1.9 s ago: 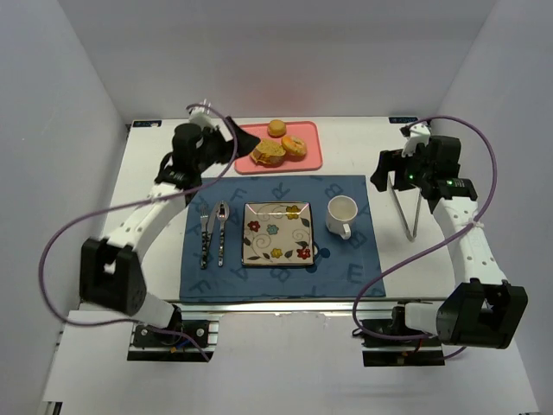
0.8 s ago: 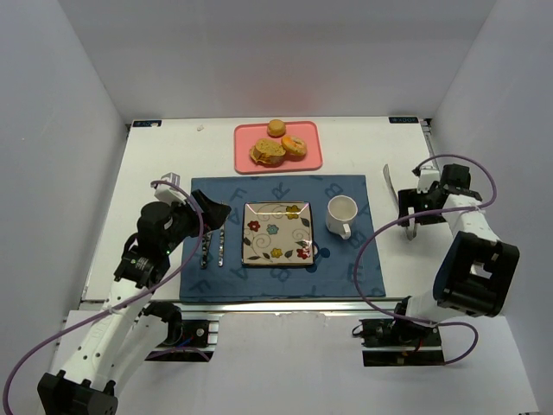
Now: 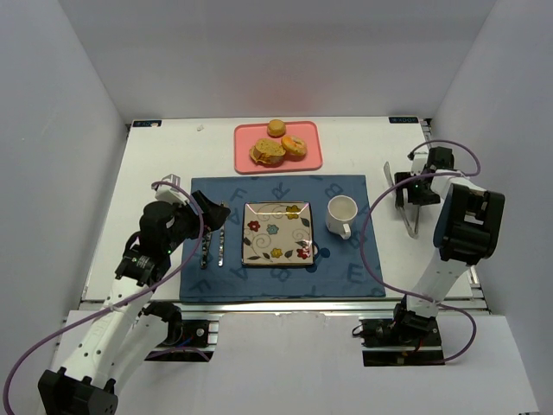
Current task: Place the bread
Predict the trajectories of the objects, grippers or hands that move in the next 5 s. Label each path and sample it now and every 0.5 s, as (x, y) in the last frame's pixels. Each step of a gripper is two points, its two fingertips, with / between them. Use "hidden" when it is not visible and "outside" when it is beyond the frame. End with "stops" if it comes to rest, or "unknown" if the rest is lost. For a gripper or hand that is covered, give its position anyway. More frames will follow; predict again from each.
metal tongs: (406, 199) (410, 189) (364, 144) (330, 146) (321, 151) (321, 153) (325, 155) (321, 219) (317, 226) (312, 178) (312, 160)
orange bagel: (294, 146) (294, 146) (294, 146) (294, 146) (294, 146) (297, 143) (292, 140) (274, 218) (271, 235) stops
robot's left gripper: (206, 216)/(228, 209) (205, 217)/(227, 209) (202, 214)/(224, 206) (197, 215)/(219, 207) (196, 217)/(218, 208) stops
robot's right gripper: (398, 205)/(421, 204) (406, 196)/(406, 196) (359, 148)/(369, 144) (325, 153)/(336, 146) (318, 160)/(328, 151) (321, 162)/(327, 157) (325, 152)/(330, 147) (320, 228)/(322, 221) (318, 238)/(321, 221) (311, 196)/(317, 184) (312, 163)/(321, 162)

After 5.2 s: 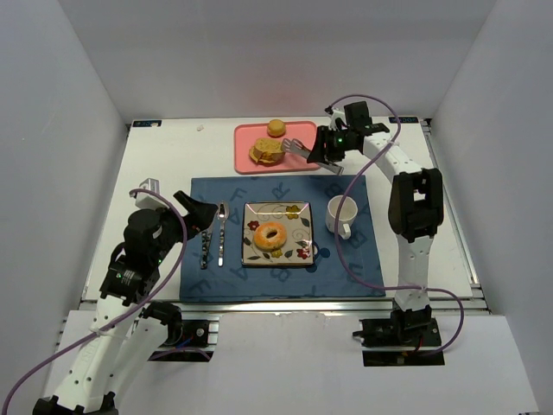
metal tongs: (312, 156) (309, 150) (308, 155) (308, 155) (317, 157) (319, 204) (320, 202) (310, 168) (305, 157) (303, 158) (298, 160)
bread slice: (270, 150) (270, 150) (270, 150) (268, 149) (270, 151) (267, 216) (270, 220) stops
robot's right gripper: (308, 161)/(316, 161) (306, 154)/(314, 156) (305, 159)/(313, 162) (304, 161)/(306, 163) (316, 154)/(318, 155) (319, 215)/(321, 213) (318, 210)/(325, 205) (309, 167)/(316, 165) (302, 160)/(310, 161) (300, 161)/(308, 162) (296, 165)/(300, 166)

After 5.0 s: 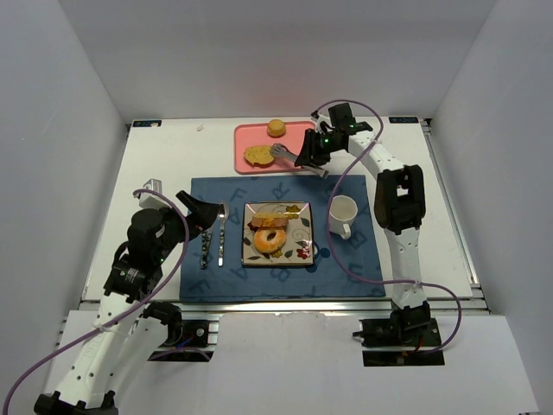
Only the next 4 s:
metal tongs: (298, 160) (302, 156) (322, 166) (328, 208) (332, 216) (335, 206) (354, 172) (394, 170) (401, 196)
bread slice: (259, 156) (261, 152) (271, 163) (271, 216) (277, 227) stops
robot's right gripper: (296, 165)/(301, 166) (299, 161)/(302, 162) (319, 163)/(321, 164) (327, 217)/(329, 216) (329, 223)/(333, 221) (331, 215)/(336, 211) (347, 175)/(348, 174) (399, 194)/(401, 194) (392, 208)/(414, 207)

